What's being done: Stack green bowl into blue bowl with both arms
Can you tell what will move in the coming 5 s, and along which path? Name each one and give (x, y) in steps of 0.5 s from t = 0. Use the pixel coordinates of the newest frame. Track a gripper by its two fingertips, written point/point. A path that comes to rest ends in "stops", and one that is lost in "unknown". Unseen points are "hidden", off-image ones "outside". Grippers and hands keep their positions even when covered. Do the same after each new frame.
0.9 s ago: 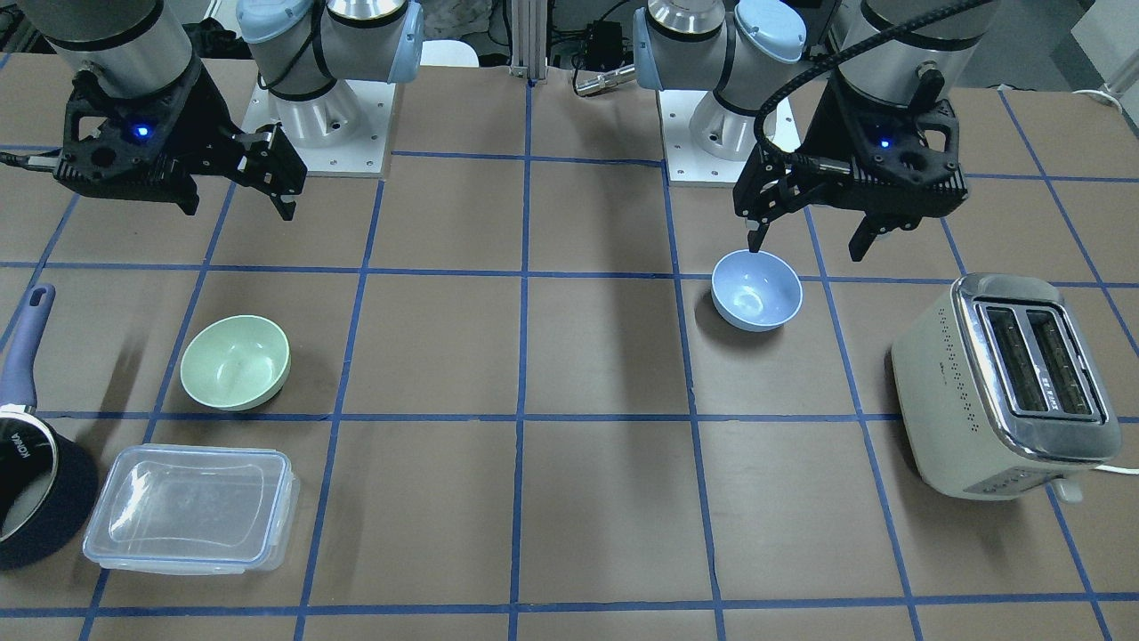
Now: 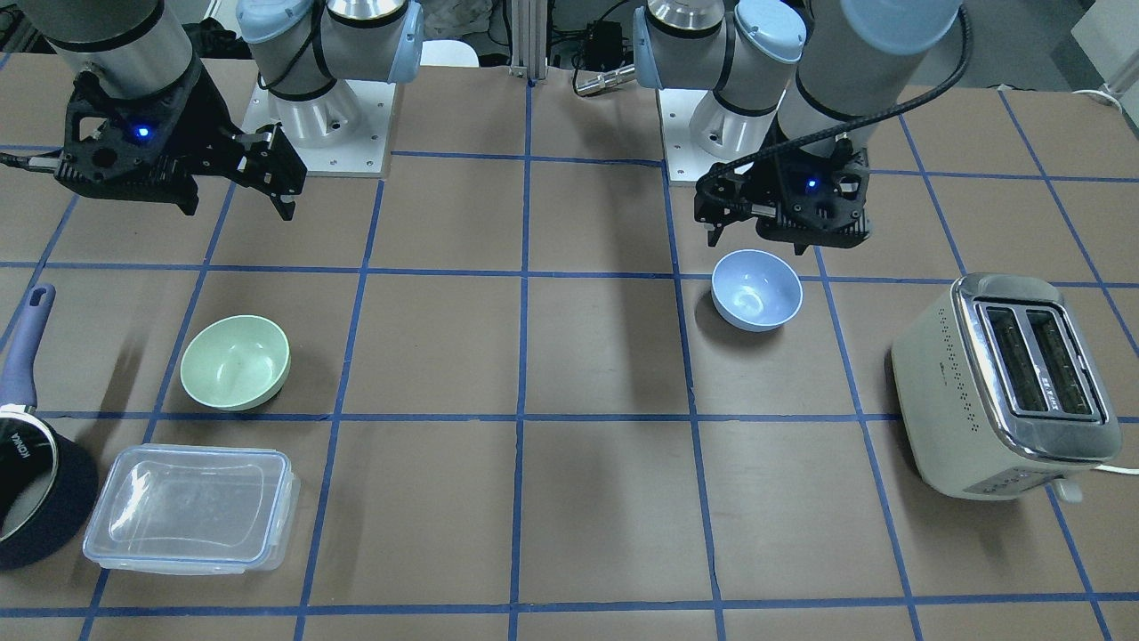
green bowl: (235, 361) (235, 361) (235, 361) (235, 361) (235, 361) (238, 364) (236, 367) (217, 368) (285, 374) (383, 382) (452, 389)
blue bowl: (756, 290) (756, 290) (751, 294) (745, 299) (739, 304) (644, 351) (557, 395) (530, 409) stops
robot's left gripper: (788, 248)/(710, 241) (744, 268)/(680, 265) (734, 282)/(678, 283) (732, 285)/(705, 287) (695, 301)/(691, 301) (582, 344)/(579, 344) (502, 394)/(498, 394) (502, 406)/(477, 408) (576, 407)/(500, 405) (763, 342)/(680, 329) (830, 250)/(742, 238)
robot's right gripper: (289, 216)/(201, 211) (232, 263)/(146, 251) (168, 329)/(90, 318) (191, 372)/(120, 367) (216, 379)/(151, 375) (218, 371)/(192, 370) (204, 369)/(199, 369) (180, 368)/(176, 368) (186, 373)/(182, 373) (302, 388)/(298, 388) (443, 385)/(439, 385)

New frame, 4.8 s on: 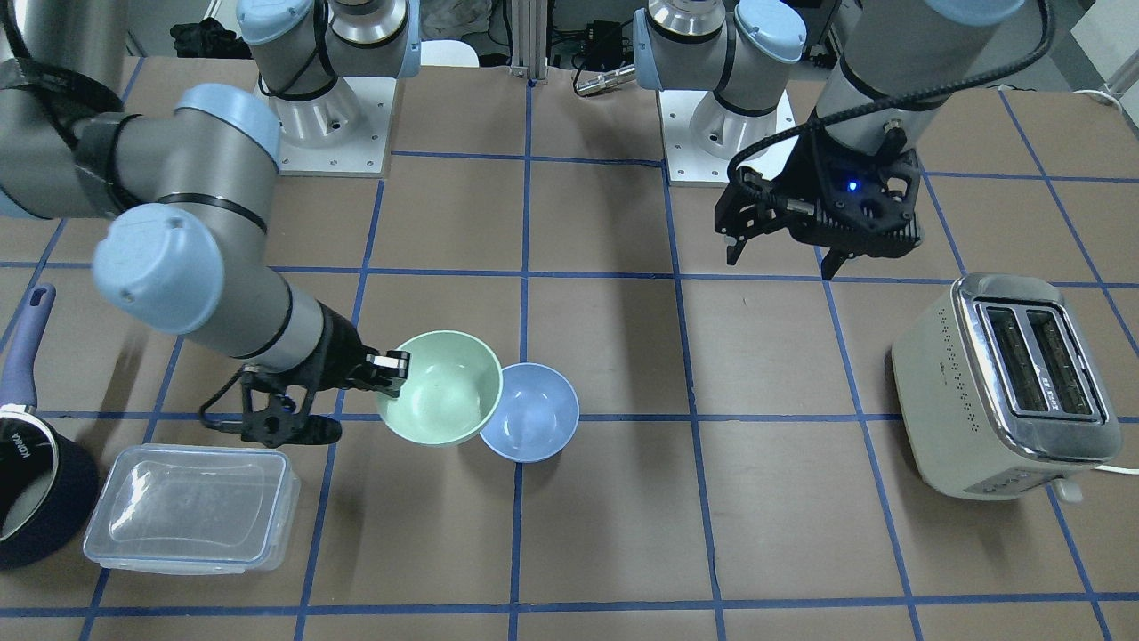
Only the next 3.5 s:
green bowl: (440, 386) (469, 394) (498, 401) (525, 408) stops
robot's left gripper: (815, 277)/(728, 263) (834, 249)/(746, 238) (846, 252)/(755, 241) (845, 250)/(755, 239) (842, 249)/(752, 239) (842, 248)/(751, 238) (853, 242)/(762, 236) (856, 239)/(766, 236)
robot's right gripper: (392, 387)/(388, 387) (469, 389)/(466, 389) (476, 391)/(472, 391) (484, 396)/(467, 395) (453, 404)/(388, 399) (302, 328)/(223, 316) (269, 249)/(183, 234) (311, 219)/(223, 210)

